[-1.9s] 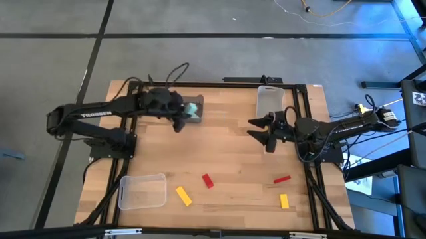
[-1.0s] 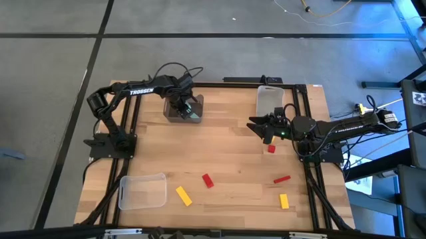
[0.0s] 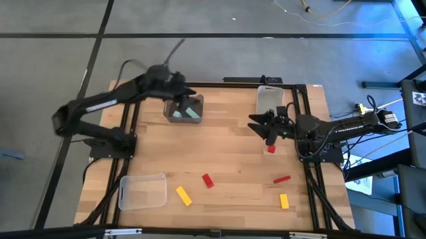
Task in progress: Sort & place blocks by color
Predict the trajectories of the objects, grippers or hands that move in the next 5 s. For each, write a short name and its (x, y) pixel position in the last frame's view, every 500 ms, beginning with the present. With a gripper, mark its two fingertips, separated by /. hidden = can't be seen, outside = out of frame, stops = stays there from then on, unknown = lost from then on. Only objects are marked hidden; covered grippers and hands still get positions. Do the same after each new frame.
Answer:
short yellow block: hidden hidden (272, 137) hidden hidden hidden hidden (256, 130) (252, 126) (263, 104) hidden
robot's left gripper: (196, 94)/(200, 101) (187, 107)/(187, 117) (186, 105)/(186, 115) stops
robot's right gripper: (248, 124)/(249, 116) (249, 124)/(249, 115) (247, 128)/(253, 122) (271, 138)/(284, 140) (271, 137)/(281, 141) (270, 139)/(277, 141) (272, 139)/(274, 140) (253, 125)/(254, 124) (253, 123)/(253, 122) (261, 97)/(262, 97) (277, 97)/(278, 97)

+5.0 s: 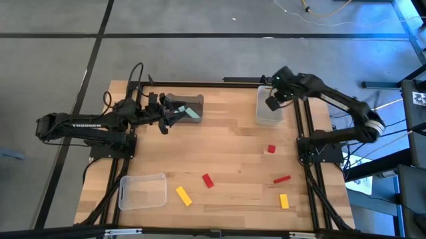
robot's right gripper: (277, 97)/(278, 97) (268, 104)/(268, 103) (268, 107)/(269, 104) (265, 103)/(271, 94) (257, 114)/(259, 107) (259, 120)/(257, 108) (259, 120)/(257, 108) (258, 130)/(256, 125) (276, 185)/(287, 182) (278, 196)/(292, 194) (277, 202)/(290, 200)

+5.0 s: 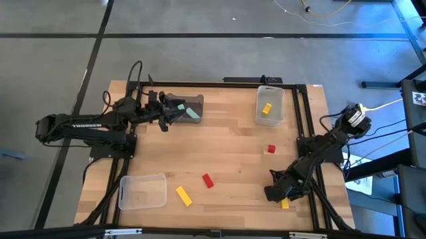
yellow rectangular block: (284, 201) (286, 201) (273, 192) (251, 169) (245, 140) (240, 116) (249, 105) hidden hidden hidden hidden
robot's right gripper: (277, 202)/(290, 200) (282, 202)/(287, 201) (278, 203)/(280, 200) (250, 169)/(248, 167) (239, 123)/(238, 119) (239, 119)/(238, 115) (244, 107)/(247, 104) (270, 108)/(274, 106) (270, 112)/(274, 110) (268, 113)/(276, 109) (261, 104)/(266, 99)

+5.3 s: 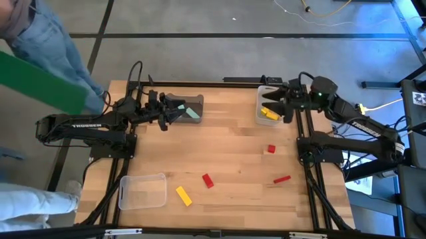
robot's left gripper: (185, 101)/(186, 109) (185, 102)/(186, 109) (185, 102)/(186, 109) (185, 102)/(186, 109) (193, 125)/(194, 134) (189, 172)/(183, 184) (191, 192)/(185, 204) (187, 191)/(180, 202) (187, 190)/(181, 200) (186, 189)/(179, 199) (187, 190)/(183, 196)

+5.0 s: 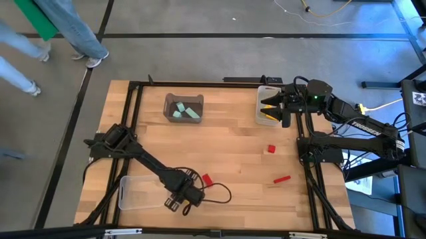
long yellow block: hidden hidden hidden hidden (202, 118) (202, 114) (201, 110) (204, 110) (210, 115) (216, 119) (218, 122)
robot's left gripper: (187, 190)/(183, 196) (193, 182)/(191, 186) (202, 147)/(201, 152) (204, 132)/(205, 137) (203, 118)/(204, 122) (202, 114)/(201, 118) (201, 109)/(201, 113) (202, 109)/(202, 114) (210, 114)/(210, 118) (219, 121)/(220, 124) (219, 122)/(220, 126)
robot's right gripper: (261, 110)/(261, 102) (261, 112)/(261, 104) (261, 112)/(261, 104) (261, 112)/(261, 104) (261, 112)/(261, 104) (260, 111)/(259, 102) (254, 112)/(254, 104) (253, 112)/(254, 104) (238, 113)/(237, 105) (223, 119)/(222, 111) (219, 124)/(218, 115)

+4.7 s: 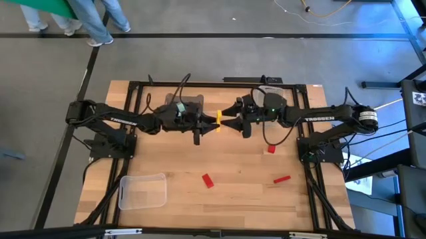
long yellow block: (218, 121) (218, 122) (218, 124) (223, 123) (249, 110) (256, 101) (260, 100) (263, 101) stops
robot's left gripper: (219, 121)/(220, 125) (219, 122)/(220, 126) (219, 124)/(220, 127) (217, 118)/(217, 124) (193, 102)/(194, 110) (184, 99)/(186, 107) stops
robot's right gripper: (220, 122)/(219, 114) (219, 122)/(217, 115) (218, 122)/(217, 118) (223, 120)/(222, 116) (249, 107)/(249, 103) (253, 97)/(255, 94) (267, 97)/(271, 96) (261, 92)/(265, 91) (260, 95)/(266, 95) (262, 92)/(268, 91) (255, 102)/(255, 98)

